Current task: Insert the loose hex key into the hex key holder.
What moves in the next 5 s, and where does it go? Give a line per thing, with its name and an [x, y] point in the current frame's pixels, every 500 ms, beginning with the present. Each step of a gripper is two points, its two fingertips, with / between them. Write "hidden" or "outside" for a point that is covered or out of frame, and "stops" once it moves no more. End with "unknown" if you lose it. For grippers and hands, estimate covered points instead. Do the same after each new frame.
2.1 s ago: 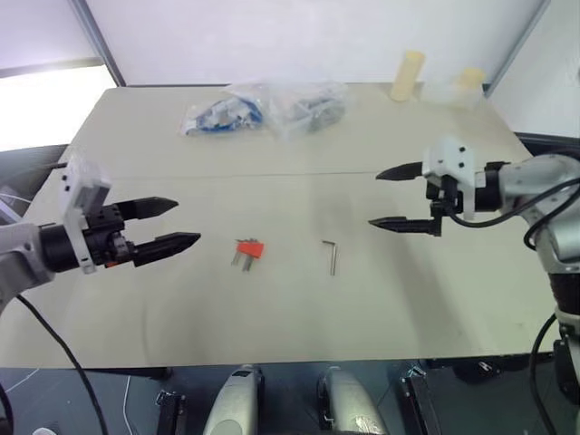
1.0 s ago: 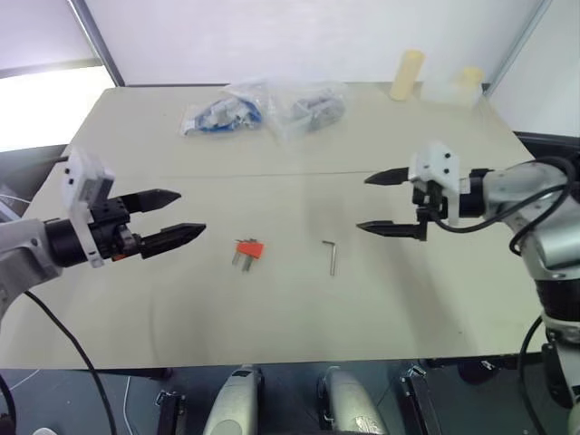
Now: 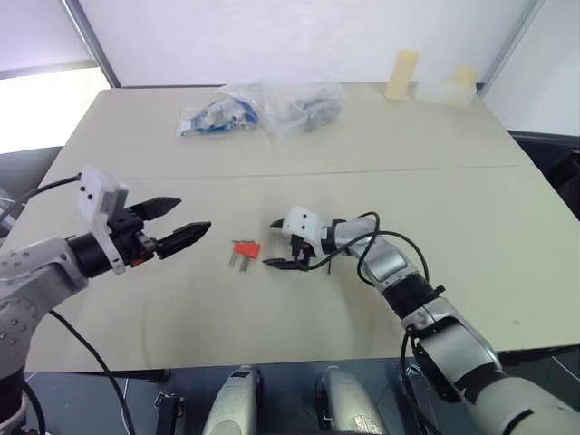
red hex key holder with keys: [246, 252] [243, 252] [243, 241] [250, 213] [256, 185] [248, 199] [246, 206] stops
left gripper: [181, 200]/[211, 224] [178, 199]/[209, 223] [177, 196]/[207, 220] [176, 193]/[206, 216] [175, 189]/[206, 211] [228, 170]/[246, 203] [246, 180]/[261, 215] [243, 195]/[255, 222] [244, 198]/[255, 217] stops
right gripper: [269, 226]/[262, 262] [261, 231]/[252, 265] [258, 223]/[249, 255] [262, 200]/[257, 224] [266, 176]/[266, 193] [261, 188]/[261, 208] [258, 193]/[260, 212] stops

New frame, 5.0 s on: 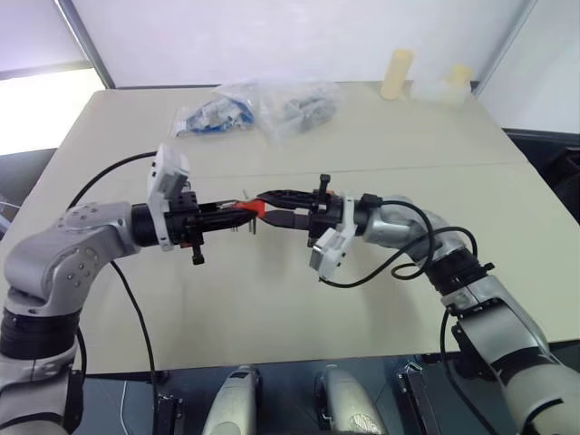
red hex key holder with keys: [246, 210] [247, 208] [246, 209] [245, 211] [243, 213] [241, 213] [241, 213] [251, 205] [259, 190] [258, 184] [257, 184]
silver L-shaped hex key: hidden hidden hidden hidden [324, 254] [325, 253] [323, 247] [314, 173] [282, 127] [263, 141] [266, 146]
left gripper: [245, 202]/[257, 213] [245, 200]/[257, 211] [244, 203]/[256, 213] [243, 205]/[255, 215] [242, 207]/[253, 216] [239, 208]/[251, 217] [239, 208]/[251, 217] [249, 200]/[261, 209] [257, 185]/[268, 193] [255, 179]/[266, 187] [254, 179]/[266, 187]
right gripper: [256, 196]/[258, 216] [259, 189]/[261, 232] [292, 204]/[282, 240] [327, 222]/[302, 248] [353, 237]/[317, 255] [339, 242]/[318, 251] [329, 236]/[323, 238] [326, 156]/[322, 160] [289, 101]/[286, 109] [265, 115]/[263, 124] [265, 120]/[264, 129]

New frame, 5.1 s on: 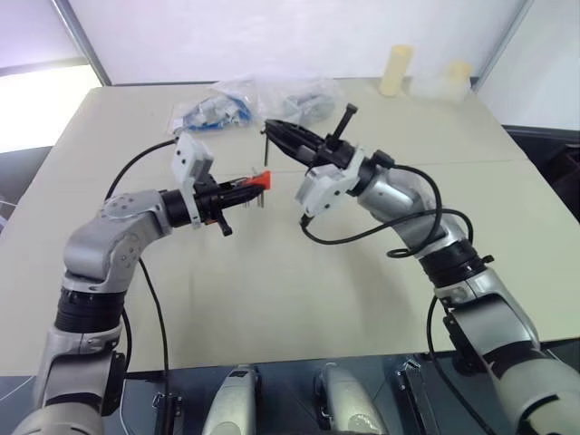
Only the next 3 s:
red hex key holder with keys: [256, 184] [257, 184] [257, 185] [259, 186] [265, 194] [279, 222] [264, 250]
silver L-shaped hex key: [266, 147] [266, 157] [265, 168] [266, 180] [273, 195] [287, 224] [271, 246]
left gripper: [254, 179]/[266, 187] [254, 179]/[266, 187] [254, 179]/[266, 187] [256, 180]/[267, 189] [262, 188]/[272, 196] [276, 216]/[285, 223] [271, 238]/[279, 243]
right gripper: [266, 121]/[265, 130] [264, 133]/[263, 140] [261, 145]/[261, 152] [264, 152]/[262, 170] [280, 153]/[271, 195] [307, 157]/[294, 199] [305, 158]/[290, 201]

